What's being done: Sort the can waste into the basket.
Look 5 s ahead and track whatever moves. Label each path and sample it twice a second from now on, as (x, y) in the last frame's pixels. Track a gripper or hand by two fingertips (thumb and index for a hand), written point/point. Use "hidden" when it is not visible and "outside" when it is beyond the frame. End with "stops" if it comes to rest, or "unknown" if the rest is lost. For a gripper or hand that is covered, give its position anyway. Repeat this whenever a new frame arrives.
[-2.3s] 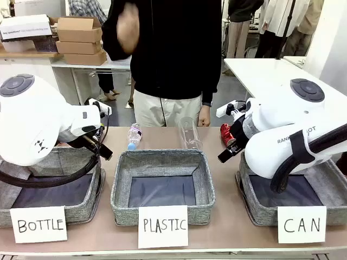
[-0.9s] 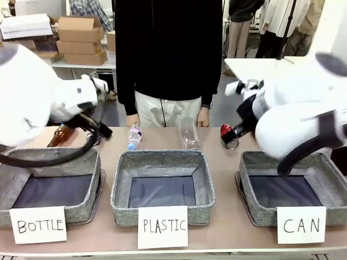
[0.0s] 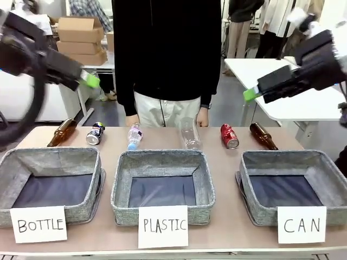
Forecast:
large clear plastic bottle: (189, 135) (189, 135) (189, 135) (161, 19) (162, 49) (163, 78) (164, 108) (165, 138) (165, 167) (166, 185) (166, 185)
hand on the left: (138, 126)/(133, 131) (137, 126)/(133, 131) (136, 125)/(132, 131) (136, 126)/(132, 131) (134, 126)/(130, 131) (133, 127)/(128, 131) (131, 127)/(127, 132) (130, 127)/(125, 132) (128, 127)/(124, 132) (129, 125)/(125, 130) (136, 119)/(131, 123)
hand on the right: (197, 125)/(202, 128) (198, 105)/(201, 116) (178, 127)/(196, 134) (176, 9)/(156, 24) (178, 30)/(163, 43) (180, 51)/(169, 62) (183, 71)/(176, 80) (185, 92)/(182, 99) (187, 113)/(189, 118) (189, 125)/(193, 129) (190, 126)/(194, 129)
robot's left gripper: (93, 83)/(77, 85) (20, 48)/(36, 78) (24, 53)/(40, 84) (52, 73)/(47, 93) (74, 103)/(54, 105) (74, 103)/(54, 105) (72, 107)/(51, 107) (84, 109)/(65, 107) (95, 118)/(78, 117) (102, 134)/(86, 135) (99, 139)/(97, 140)
robot's right gripper: (264, 99)/(247, 94) (297, 95)/(307, 63) (294, 99)/(302, 68) (298, 98)/(307, 67) stops

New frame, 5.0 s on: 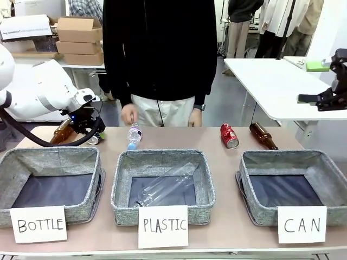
small plastic bottle with blue cap: (134, 136) (140, 132) (150, 61) (146, 79) (132, 175) (134, 184) stops
black Pepsi can: (95, 133) (96, 132) (92, 119) (72, 101) (35, 93) (52, 108) (142, 127) (210, 147) (279, 167) (276, 186) (274, 193)
hand on the left: (136, 119)/(131, 123) (149, 132)/(132, 135) (147, 56)/(145, 64) (146, 72)/(139, 81) (146, 161)/(124, 170) (146, 159)/(131, 170) outside outside outside outside outside
hand on the right: (190, 126)/(194, 129) (193, 126)/(197, 129) (194, 126)/(198, 130) (196, 126)/(200, 129) (198, 125)/(203, 127) (195, 125)/(199, 127) (188, 126)/(192, 129) outside outside outside outside
robot's left gripper: (99, 139)/(97, 140) (99, 138)/(98, 138) (101, 134)/(96, 134) (90, 98)/(85, 100) (26, 106)/(22, 108) (30, 108)/(27, 110) (140, 142)/(138, 141) (256, 154)/(253, 149) (279, 180)/(276, 174) (279, 197)/(270, 175) (282, 194)/(272, 173)
robot's right gripper: (297, 99)/(306, 68) (297, 99)/(306, 68) (297, 99)/(306, 68) (297, 98)/(306, 67) (298, 98)/(306, 67) (298, 98)/(306, 67) outside outside outside stops

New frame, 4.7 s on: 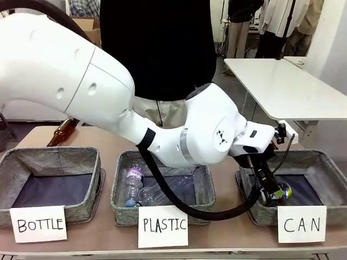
brown glass bottle: (264, 136) (264, 136) (234, 101) (177, 24) (165, 6) (163, 6) (158, 8) (109, 87) (48, 185) (51, 188) (55, 188)
hand on the left: outside outside (139, 125)/(134, 130) (138, 125)/(134, 130) (141, 123)/(137, 129) (146, 93)/(144, 99) (152, 21)/(157, 28) (111, 86)/(106, 88) (57, 186)/(39, 181) (68, 145)/(46, 153) (131, 126)/(127, 131)
hand on the right: outside (247, 127)/(261, 130) (222, 99)/(239, 100) (179, 21)/(176, 33) (171, 2)/(162, 17) (170, 3)/(163, 17) (169, 6)/(167, 20) (180, 58)/(181, 66) (194, 122)/(197, 124) (193, 124)/(197, 126) (188, 125)/(192, 127)
robot's left gripper: (282, 196)/(273, 176) (280, 191)/(270, 170) (231, 147)/(214, 136) (127, 51)/(111, 65) outside/(6, 63) (7, 23)/(12, 57) (5, 24)/(10, 58) stops
robot's right gripper: outside outside outside outside (282, 85)/(276, 48) (279, 79)/(274, 40) (279, 79)/(274, 40) (290, 92)/(273, 64) (270, 113)/(245, 109) (268, 112)/(243, 109) (241, 119)/(223, 121)

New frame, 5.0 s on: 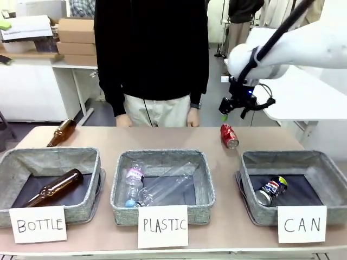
black Pepsi can: (272, 191) (272, 191) (272, 191) (272, 191) (272, 191) (272, 191) (272, 191) (272, 191) (271, 191) (274, 195) (278, 199)
red soda can: (229, 136) (229, 136) (230, 136) (231, 135) (242, 132) (268, 125) (289, 124) (294, 148) (278, 170) (268, 180) (268, 181)
brown glass bottle: (55, 188) (59, 190) (62, 191) stops
brown glass bottle: (62, 133) (62, 133) (63, 133) (63, 133) (79, 110) (117, 52) (129, 35) (34, 182) (42, 187) (45, 188) (45, 188)
hand on the left: (131, 126)/(127, 131) (130, 126)/(126, 131) (123, 127)/(117, 132) (93, 132)/(78, 132) (90, 112)/(72, 109) (127, 55)/(115, 51) (139, 38)/(129, 34) (47, 177)/(21, 180) (70, 119)/(54, 125) (107, 115)/(100, 121) (125, 127)/(121, 133)
robot's right gripper: (241, 119)/(223, 121) (235, 137)/(217, 137) (235, 137)/(218, 137) (229, 140)/(225, 141) (232, 140)/(223, 140) (240, 123)/(231, 123) (289, 137)/(279, 137) (287, 155)/(277, 156) (288, 150)/(273, 151) (292, 148)/(273, 148) (287, 144)/(269, 142)

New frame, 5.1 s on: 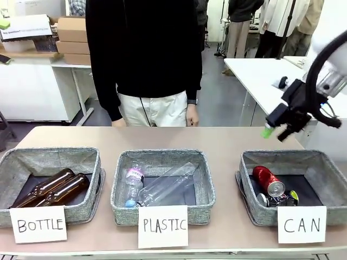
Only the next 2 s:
hand on the left: (125, 127)/(121, 133) (126, 127)/(122, 133) (128, 127)/(124, 133) (134, 126)/(130, 131) (136, 126)/(132, 131)
hand on the right: (188, 124)/(191, 126) (189, 125)/(193, 127) (190, 125)/(194, 127) (194, 125)/(198, 127) (196, 125)/(200, 127)
robot's right gripper: (281, 141)/(264, 137) (254, 83)/(256, 63) (251, 77)/(255, 55) stops

